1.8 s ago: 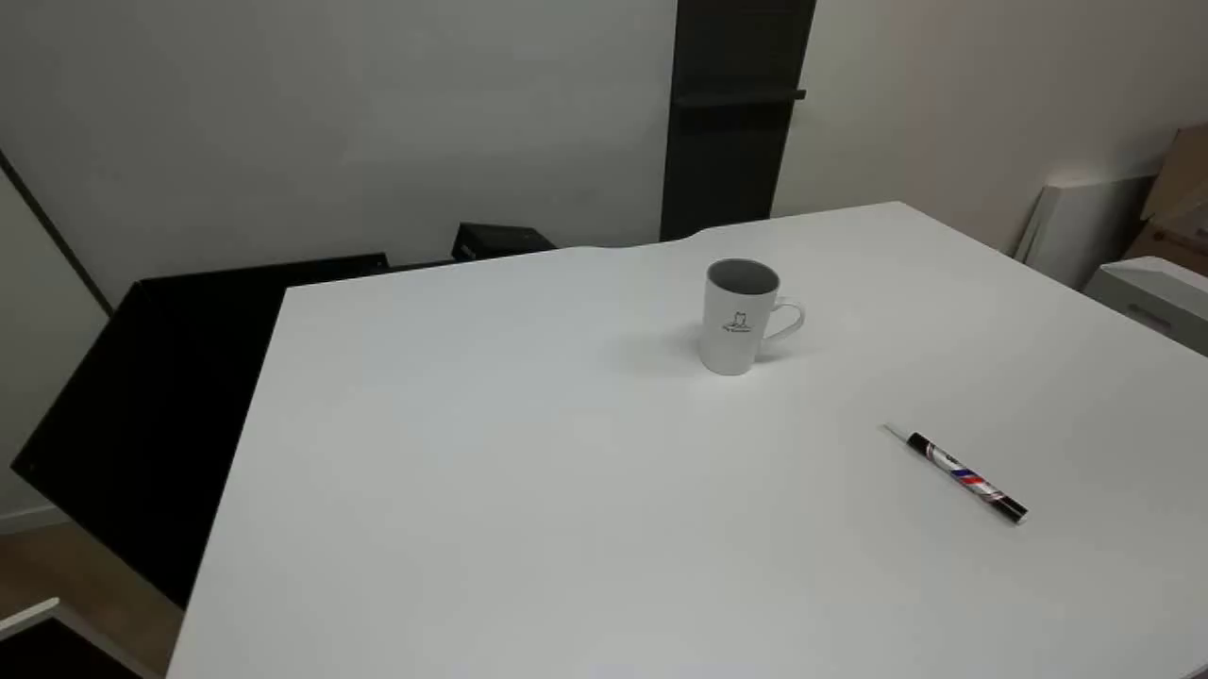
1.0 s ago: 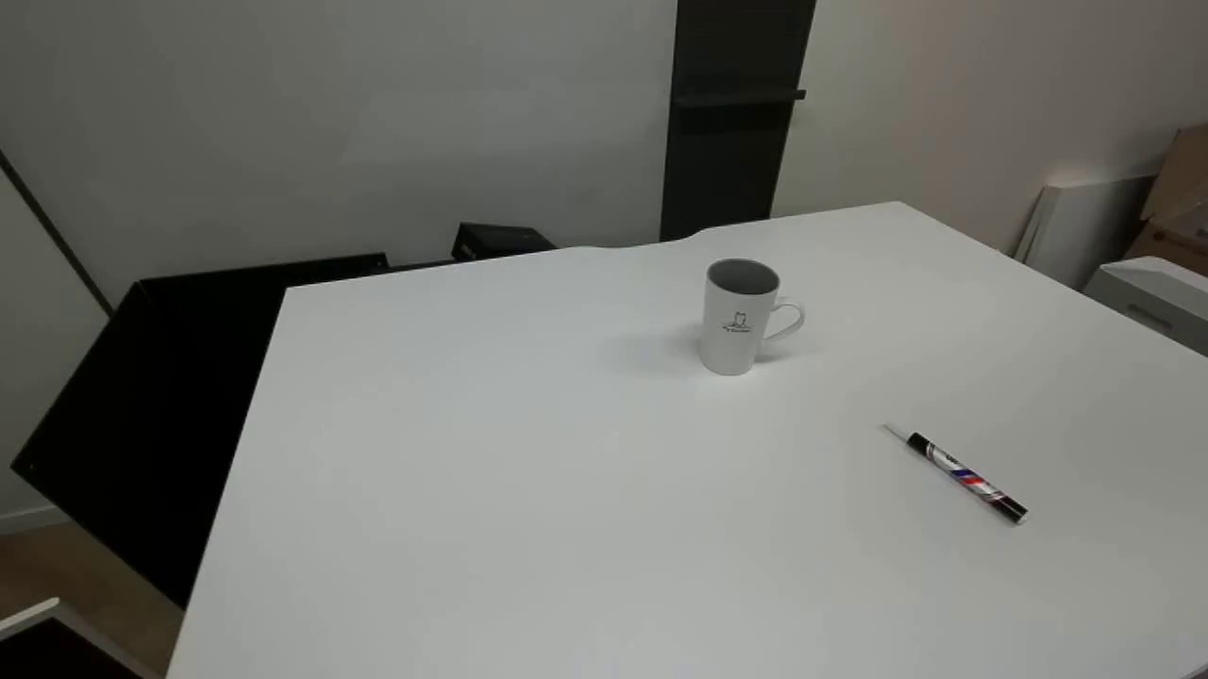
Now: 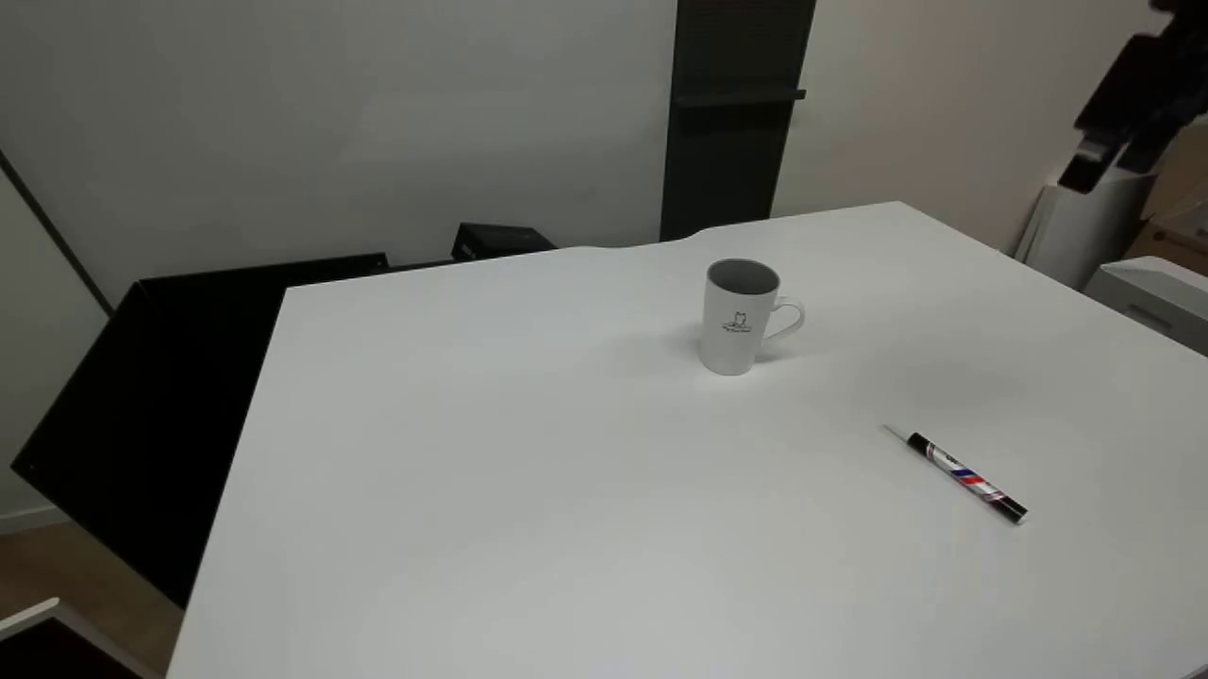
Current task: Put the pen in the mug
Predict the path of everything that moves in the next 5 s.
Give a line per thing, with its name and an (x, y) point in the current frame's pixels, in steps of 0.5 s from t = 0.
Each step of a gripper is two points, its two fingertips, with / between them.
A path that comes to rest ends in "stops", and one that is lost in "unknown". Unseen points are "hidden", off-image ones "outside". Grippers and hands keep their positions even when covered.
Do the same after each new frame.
gripper: (1134, 162)/(1080, 181) (984, 271)/(939, 295) (937, 327)/(896, 358) (947, 349)/(897, 379) (967, 362)/(909, 388) (966, 362)/(908, 388) (964, 379)/(907, 404) (933, 395)/(883, 419) (918, 407)/(871, 431) (918, 412)/(871, 437) (915, 421)/(877, 443)

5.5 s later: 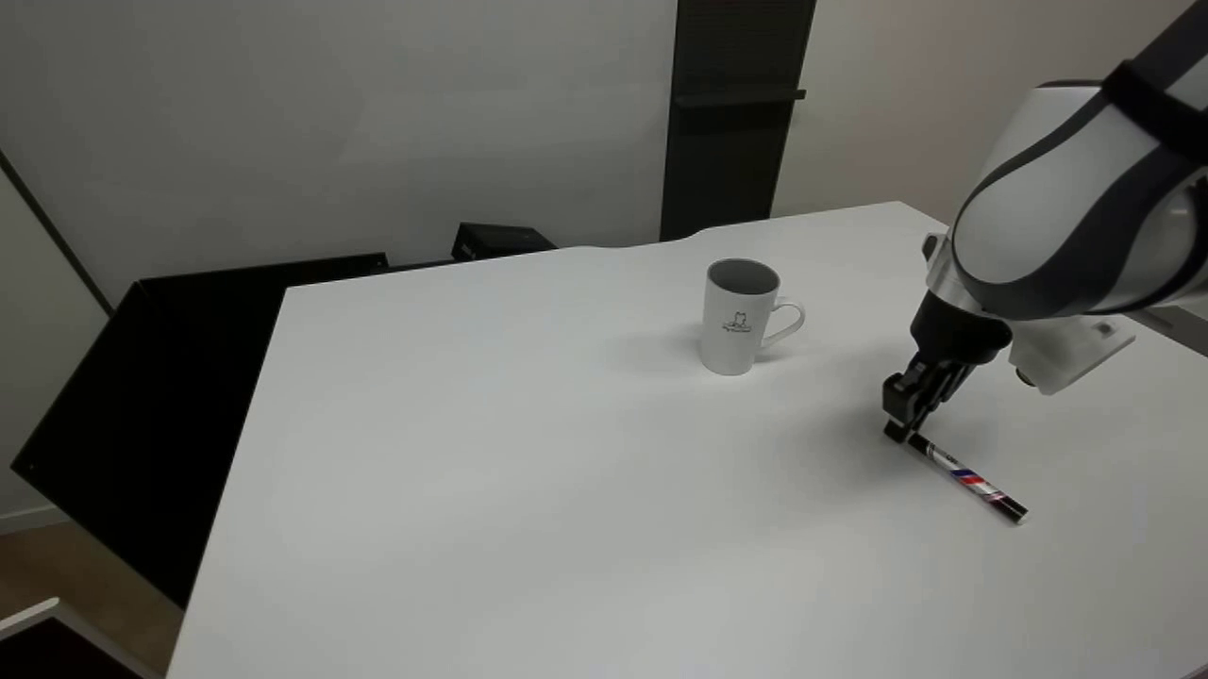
black marker pen with white cap: (955, 471) (973, 457) (1000, 365) (1029, 267) (972, 191) (890, 123) (780, 133) (755, 186) (750, 230) (745, 275) (744, 307)
gripper: (908, 426)/(892, 436) (921, 421)/(907, 427) (949, 340)/(930, 343) (1014, 223)/(992, 224) (1001, 138)/(979, 135) (917, 72)/(898, 66) (806, 72)/(786, 64) (778, 129)/(758, 122) (777, 167)/(757, 163) (778, 202)/(741, 196) (798, 201)/(728, 194)

